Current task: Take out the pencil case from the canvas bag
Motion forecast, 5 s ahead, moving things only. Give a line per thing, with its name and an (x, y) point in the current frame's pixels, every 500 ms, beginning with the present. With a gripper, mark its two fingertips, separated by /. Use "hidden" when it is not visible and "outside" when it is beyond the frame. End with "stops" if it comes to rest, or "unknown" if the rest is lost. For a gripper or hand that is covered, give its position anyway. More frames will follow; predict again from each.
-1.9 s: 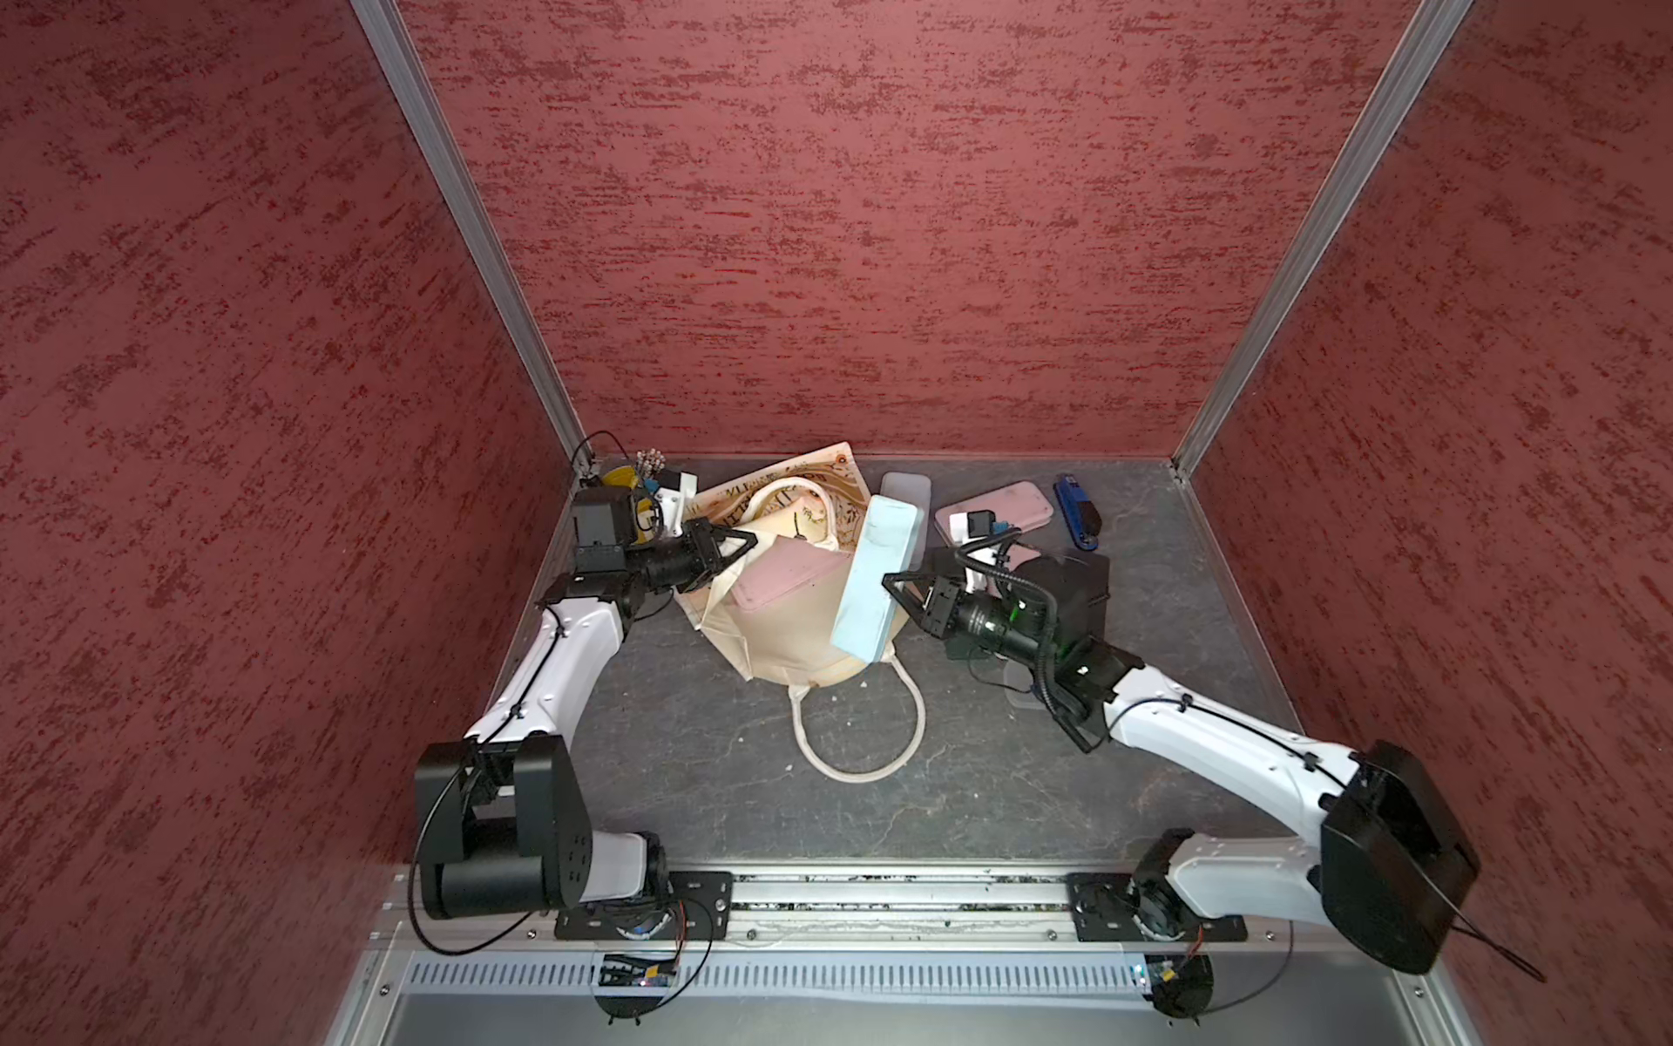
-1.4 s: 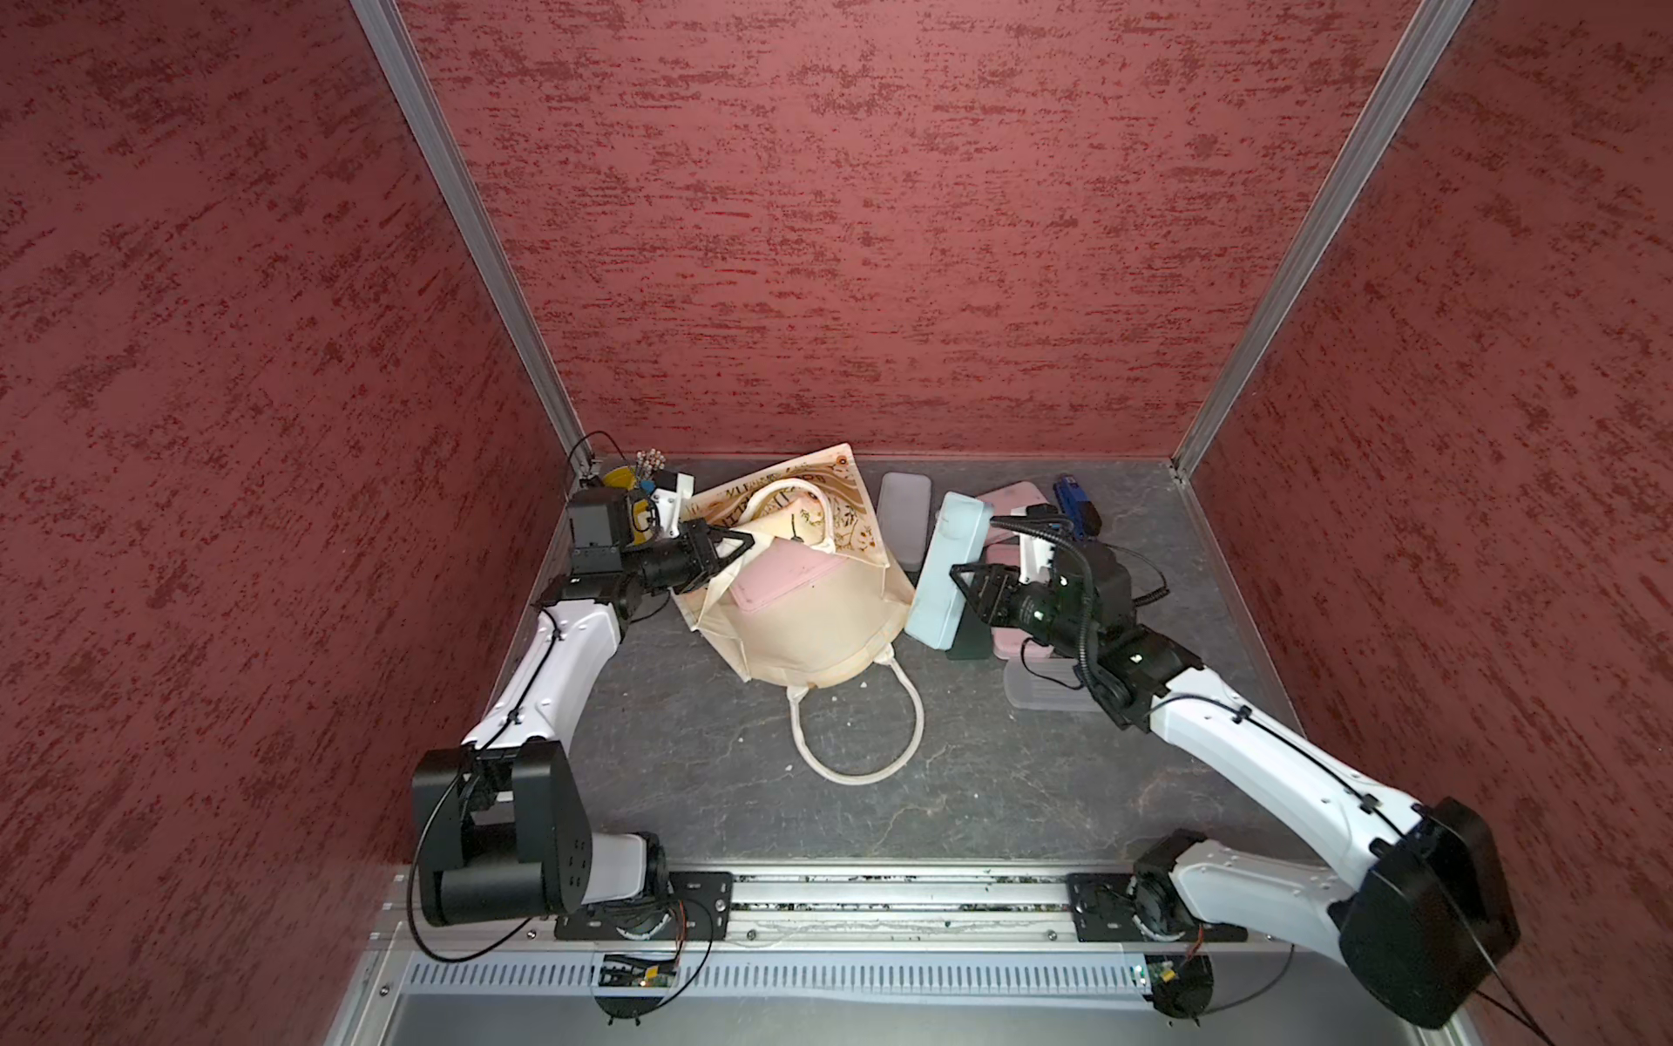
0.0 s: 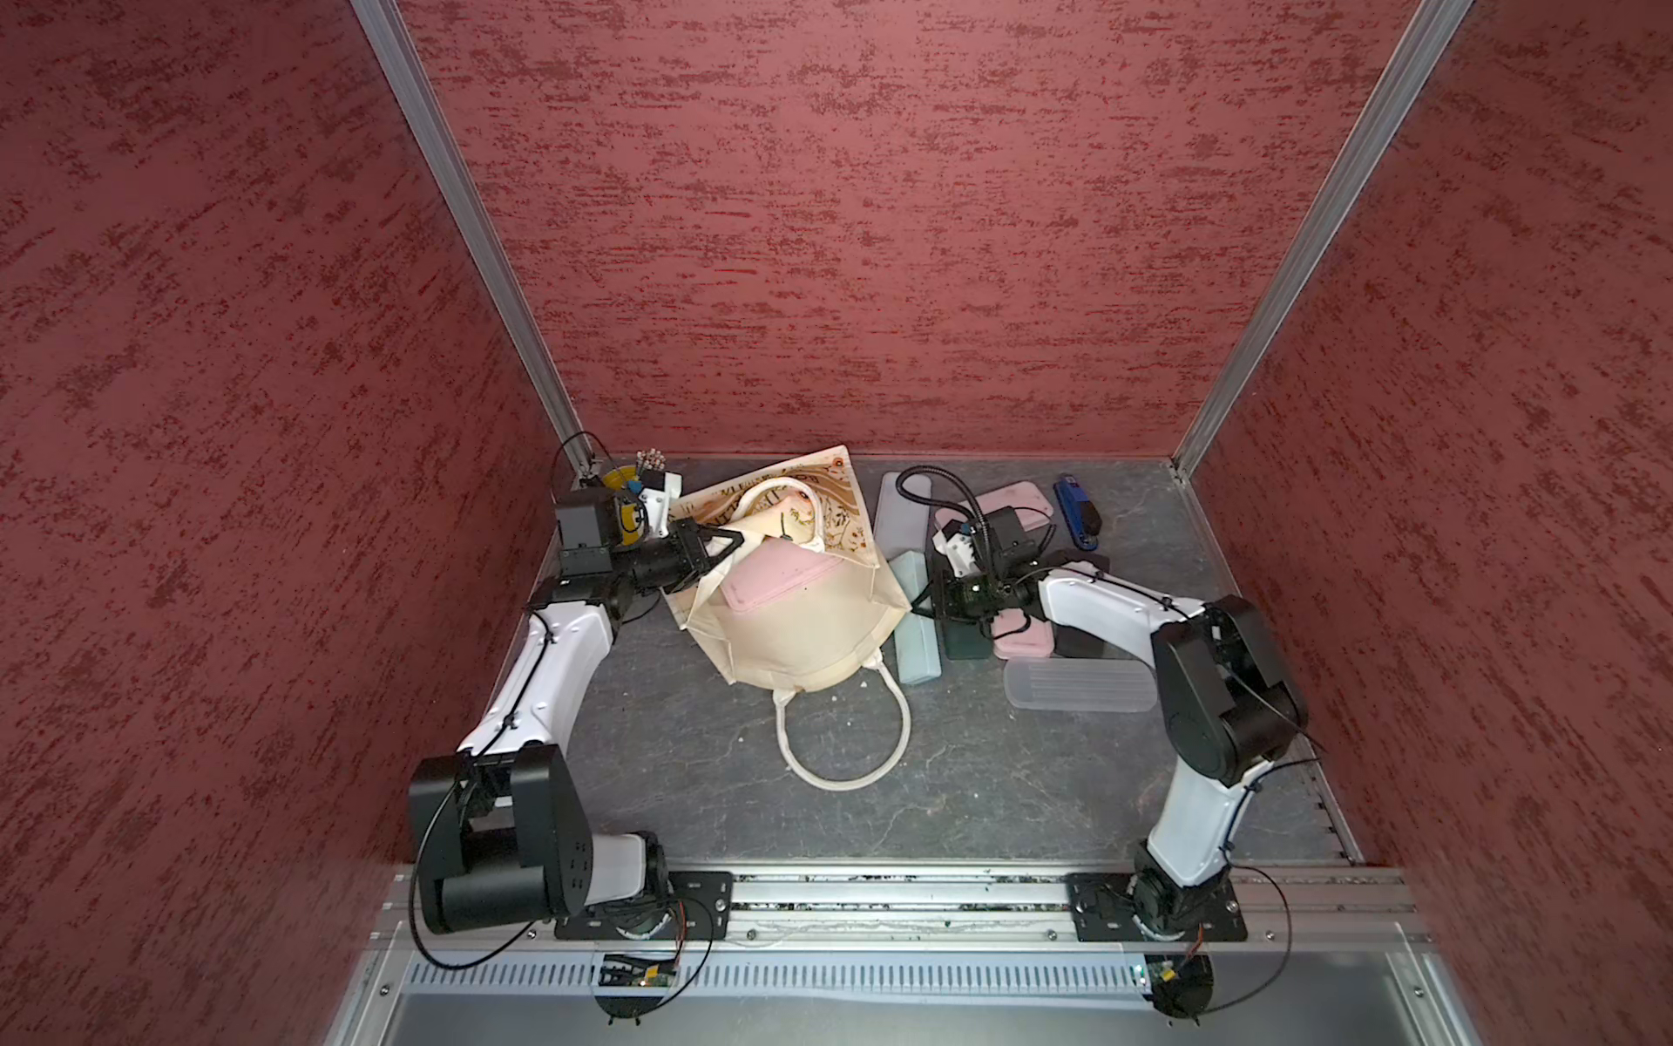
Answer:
robot's right gripper: (913, 608)/(924, 609) (917, 621)/(936, 624) (918, 619)/(940, 622) (918, 618)/(941, 622) (921, 605)/(944, 608) (926, 559)/(949, 558) (909, 562)/(929, 545) (890, 595)/(909, 565) (834, 638)/(851, 602) (793, 665)/(815, 638) (777, 629)/(805, 625)

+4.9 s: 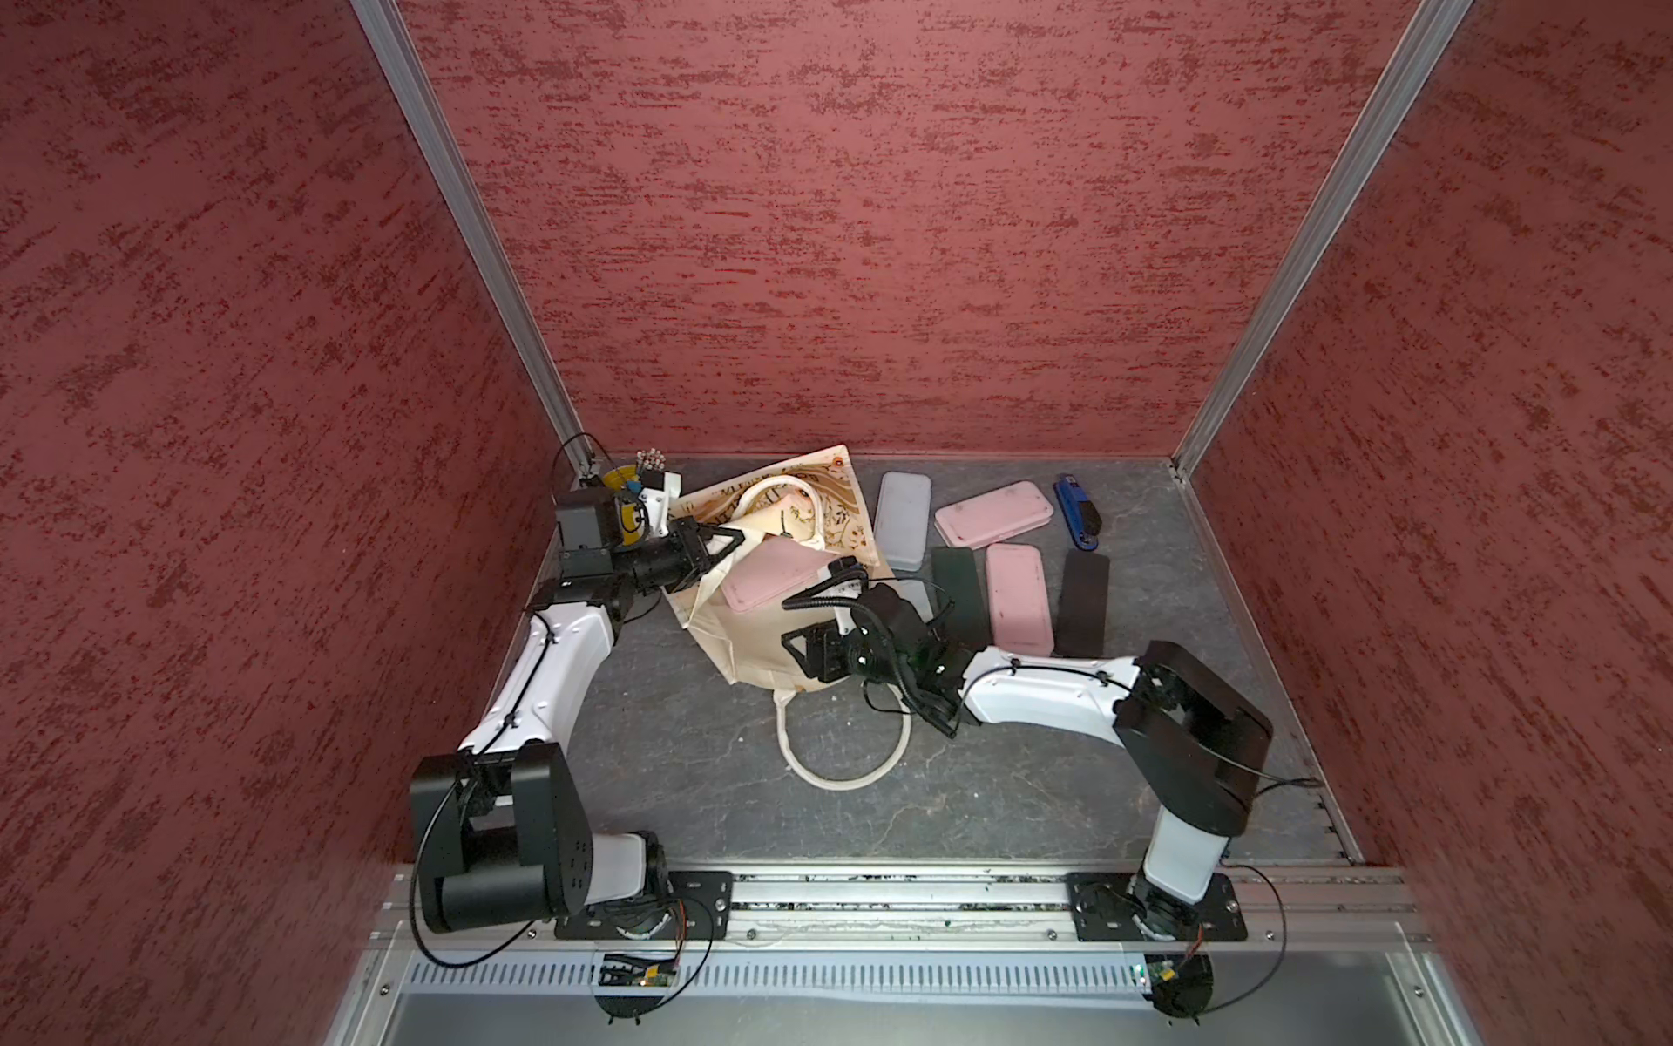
robot's right gripper: (784, 638)/(812, 630) (766, 605)/(793, 613) (764, 604)/(786, 618) (785, 588)/(802, 607) (788, 581)/(801, 601) (789, 575)/(798, 598) (787, 565)/(795, 590) (796, 559)/(802, 583) (800, 554)/(808, 572) (799, 544)/(805, 562) (791, 546)/(797, 564)

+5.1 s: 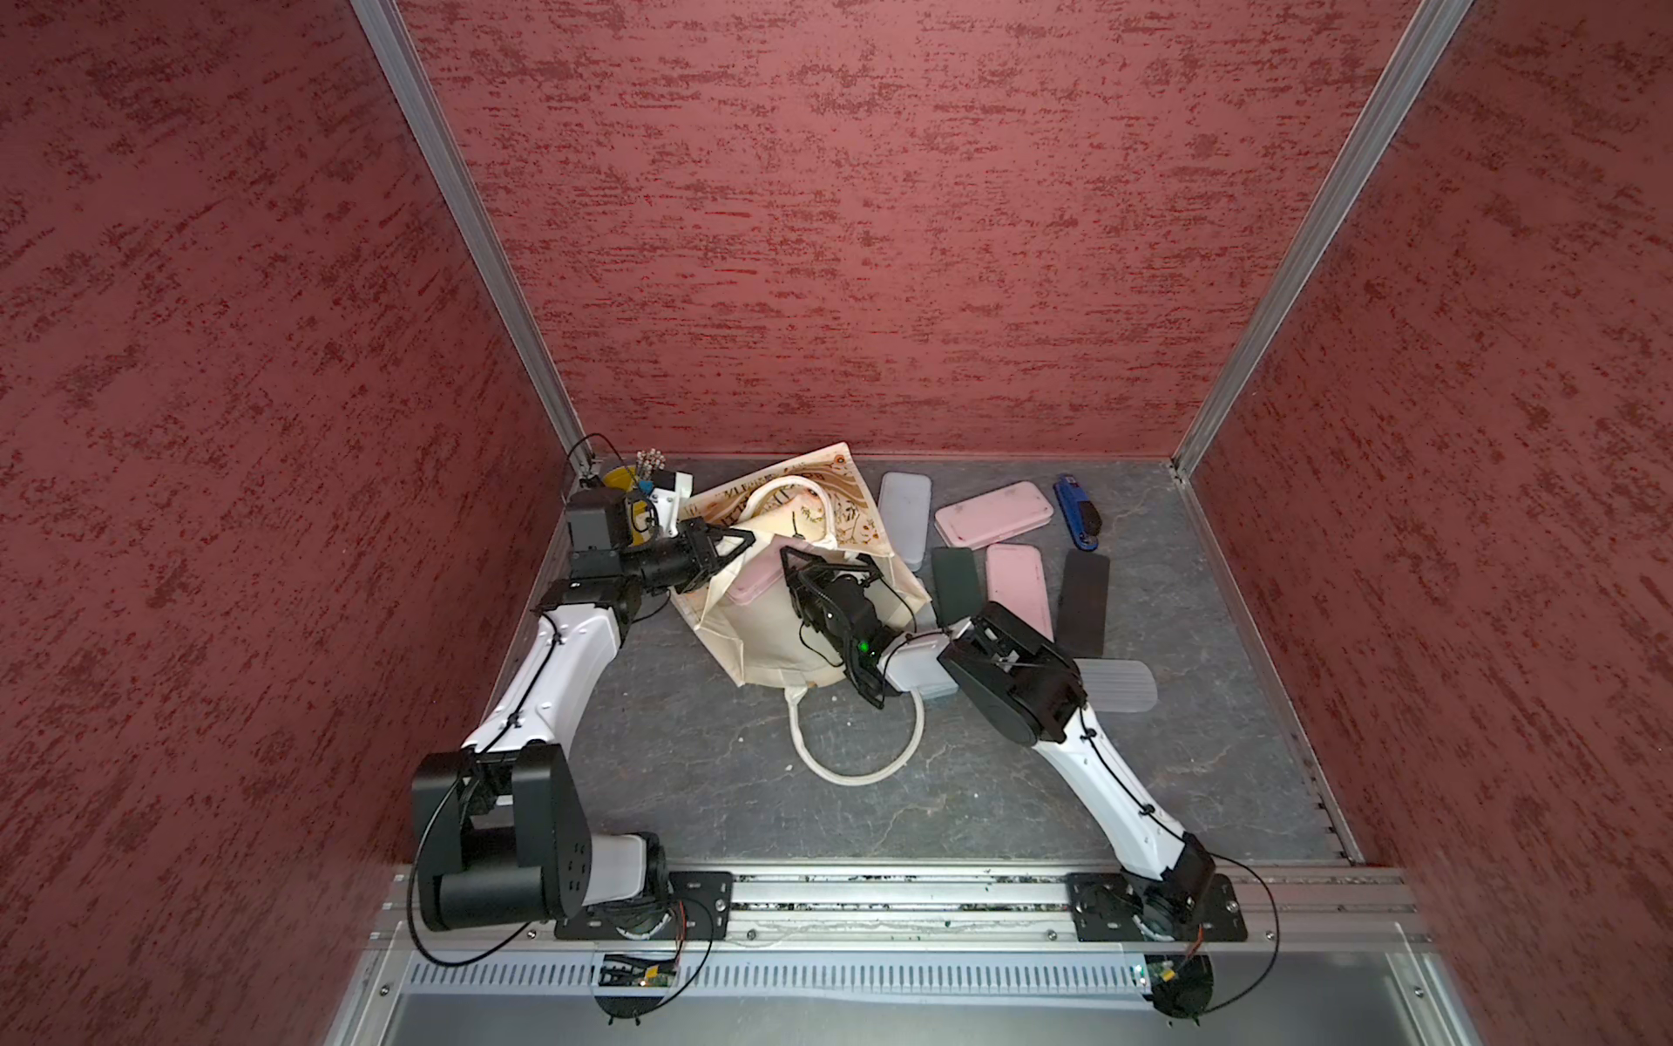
robot's right gripper: (789, 545)/(794, 563) (774, 546)/(779, 563) (767, 548)/(772, 564) (763, 545)/(767, 560) (762, 538)/(765, 554) (758, 526)/(760, 542) (759, 529)/(760, 541) (770, 539)/(771, 549) (775, 545)/(777, 556) (766, 554)/(768, 564) (765, 561)/(768, 572)

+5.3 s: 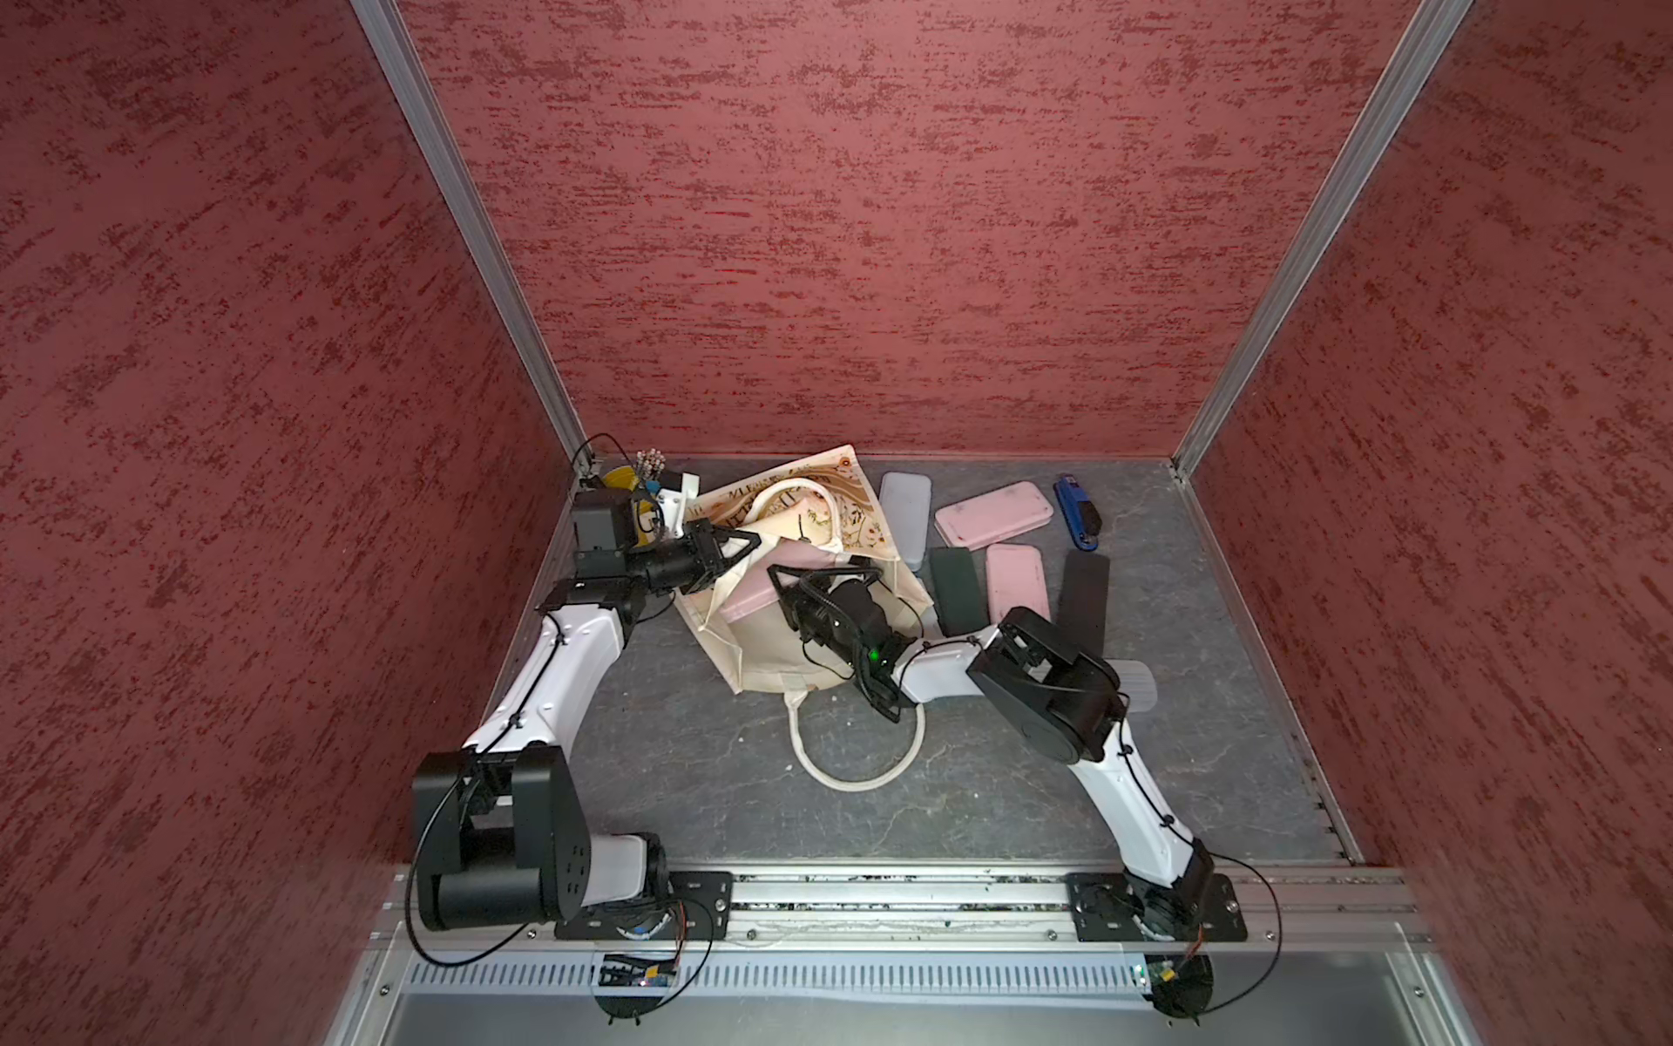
wide light pink pencil case: (782, 578) (783, 593) (788, 607) (797, 626) (815, 627) (846, 599) (891, 591) (941, 596) (984, 631) (1012, 669) (1023, 702)
robot's right gripper: (770, 568)/(773, 579) (777, 586)/(782, 595) (789, 603)/(795, 610) (797, 623)/(804, 624) (809, 636)/(815, 631) (841, 615)/(847, 608) (888, 603)/(898, 598) (936, 607)/(946, 604) (1001, 632)/(1012, 636) (1008, 667)/(1017, 676) (1017, 704)/(1026, 717)

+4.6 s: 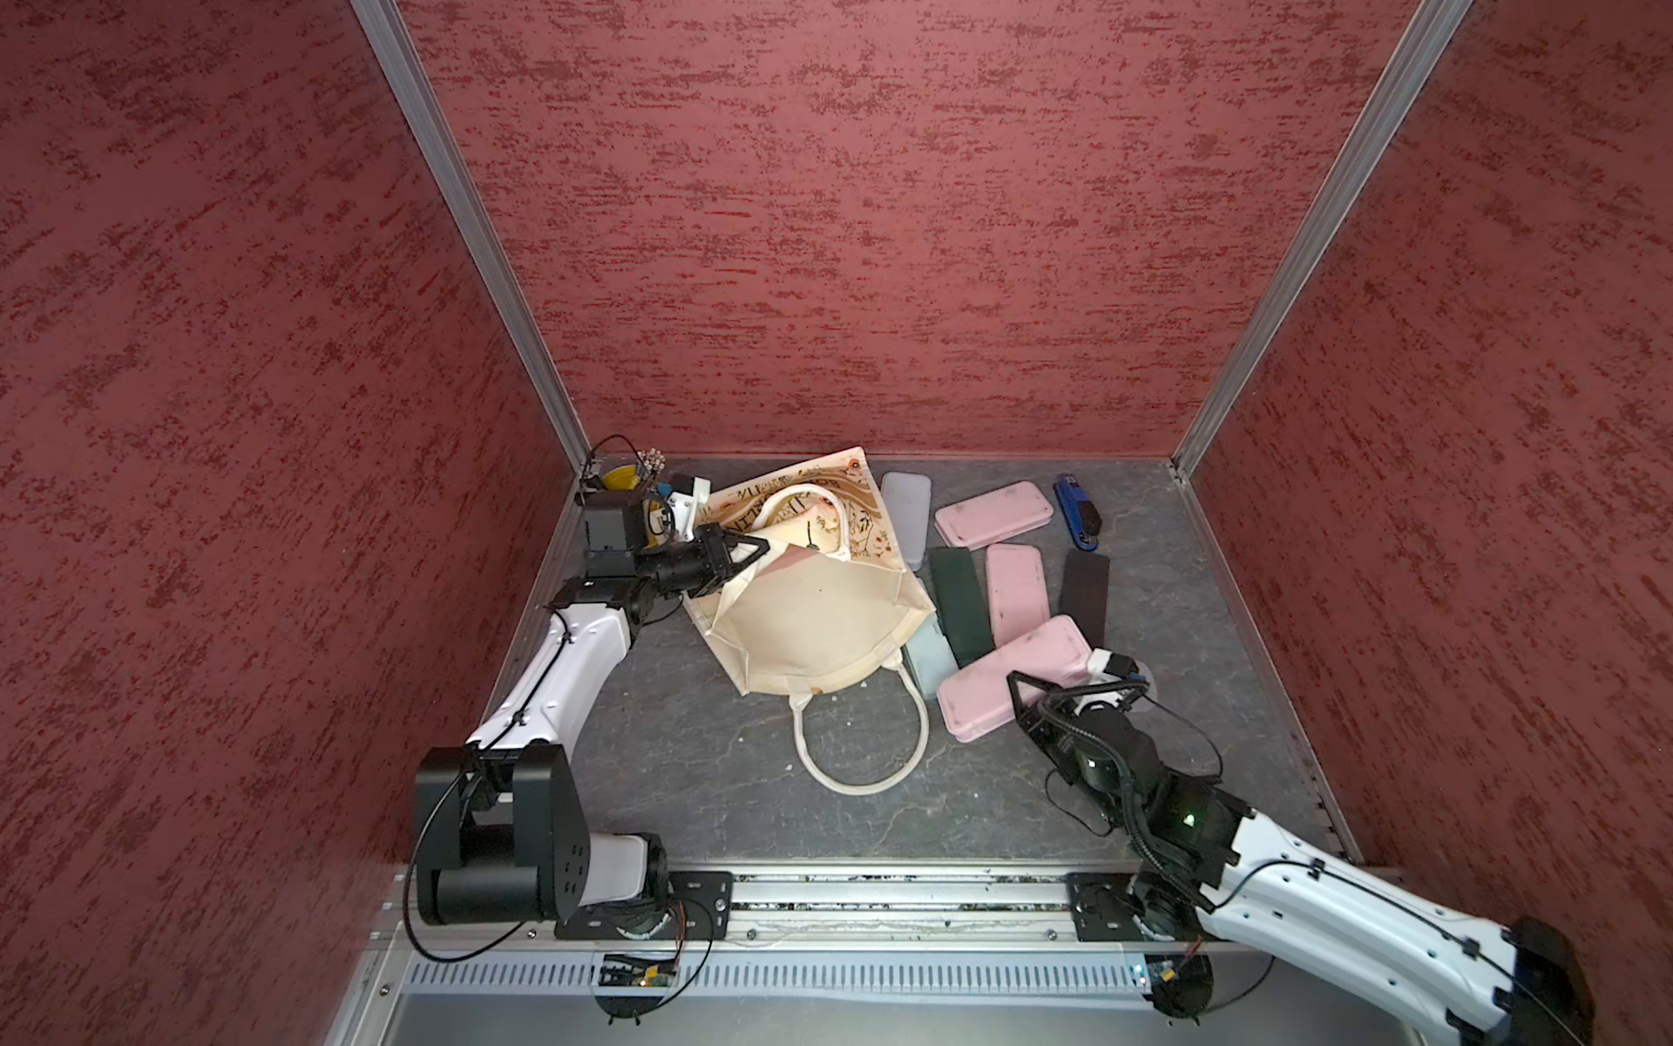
wide light pink pencil case: (1014, 677) (1025, 709) (1043, 719) (1051, 724) (1049, 713) (1048, 709) (1048, 709) (1048, 715) (1049, 746) (1053, 764) (1053, 764)
slim salmon pink pencil case: (789, 549) (789, 549) (789, 549) (789, 549) (796, 556) (797, 566) (795, 577) (793, 589) stops
robot's left gripper: (767, 547)/(768, 546) (767, 548)/(769, 547) (767, 550)/(769, 549) (768, 550)/(769, 549) (780, 542)/(781, 541) (777, 529)/(778, 528) (775, 528)/(776, 527) (768, 522)/(769, 521) (761, 516)/(762, 514) (761, 509)/(762, 507) (785, 531)/(786, 529)
robot's right gripper: (1011, 678)/(1019, 687) (1020, 705)/(1028, 719) (1040, 713)/(1046, 729) (1049, 718)/(1055, 739) (1059, 708)/(1068, 744) (1030, 633)/(1052, 657) (1017, 633)/(1040, 651) (1000, 623)/(1022, 638) (997, 672)/(1015, 686) (986, 608)/(1002, 614) (885, 603)/(898, 594)

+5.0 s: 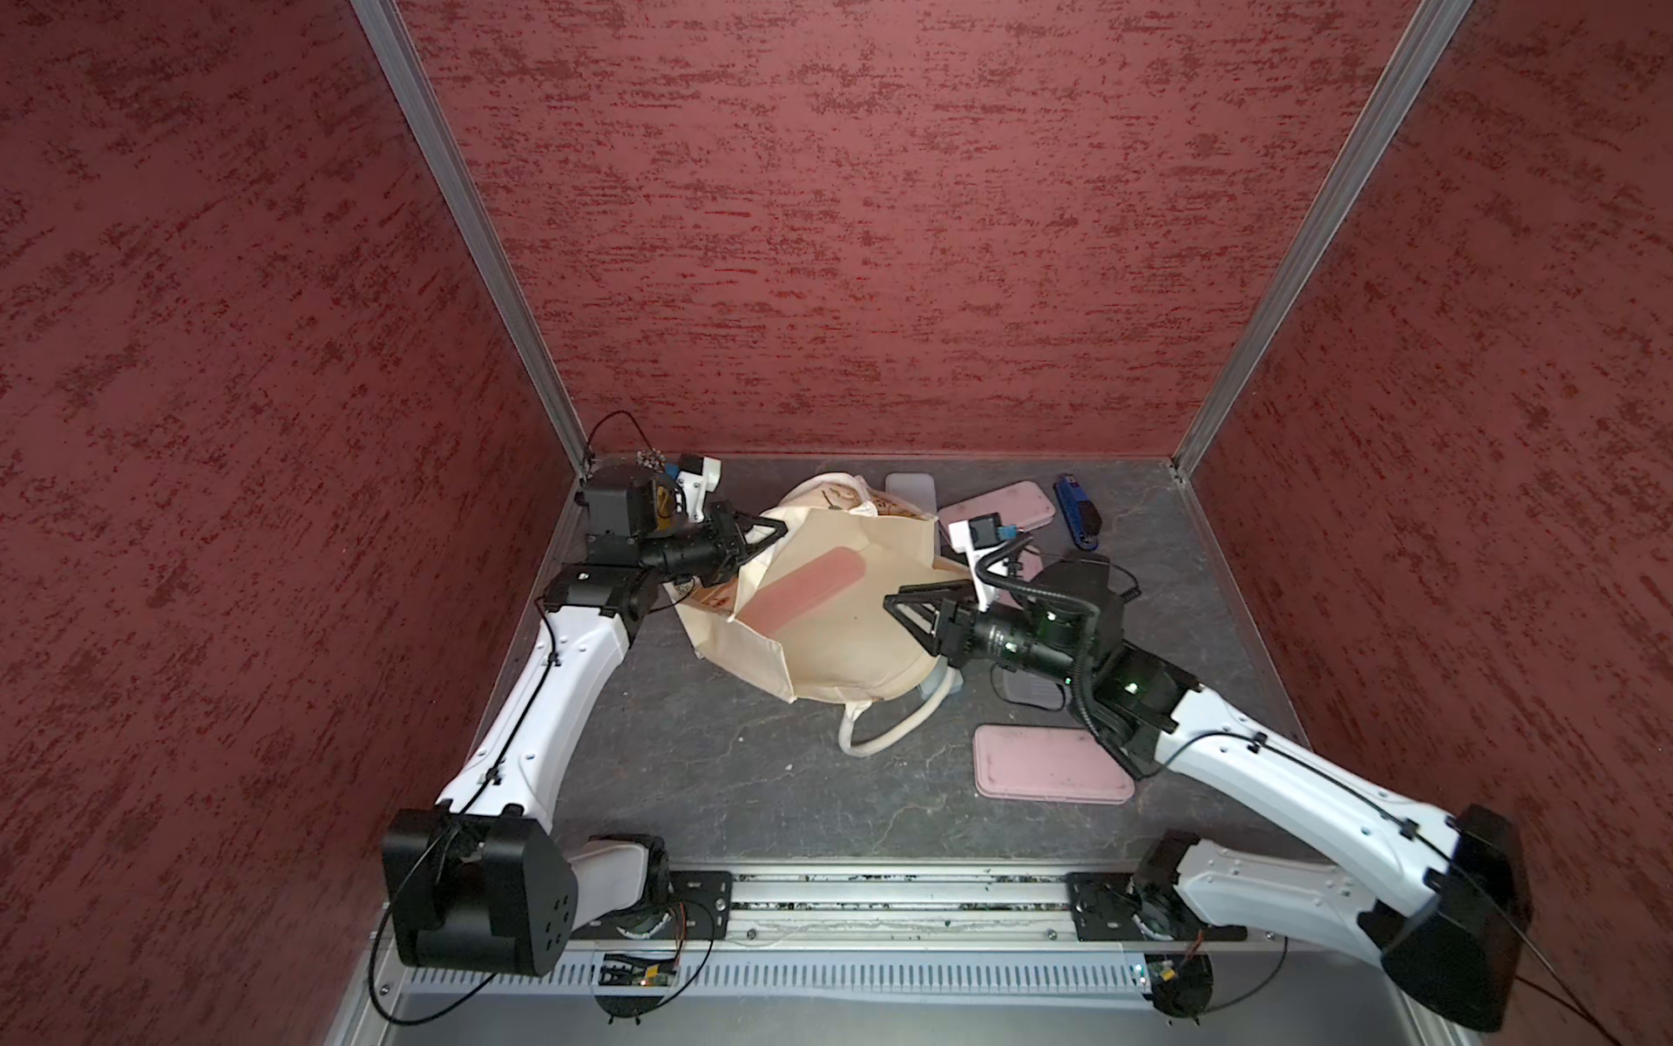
robot's left gripper: (785, 531)/(786, 529) (787, 539)/(788, 537) (796, 540)/(798, 539) (793, 552)/(794, 550) stops
robot's right gripper: (885, 603)/(898, 594) (839, 623)/(858, 622) (799, 622)/(821, 631) (822, 598)/(840, 618) (818, 582)/(831, 605) (815, 563)/(822, 582) (817, 551)/(822, 569) (812, 540)/(816, 556) (803, 550)/(808, 566) (805, 563)/(809, 571) (818, 567)/(821, 573)

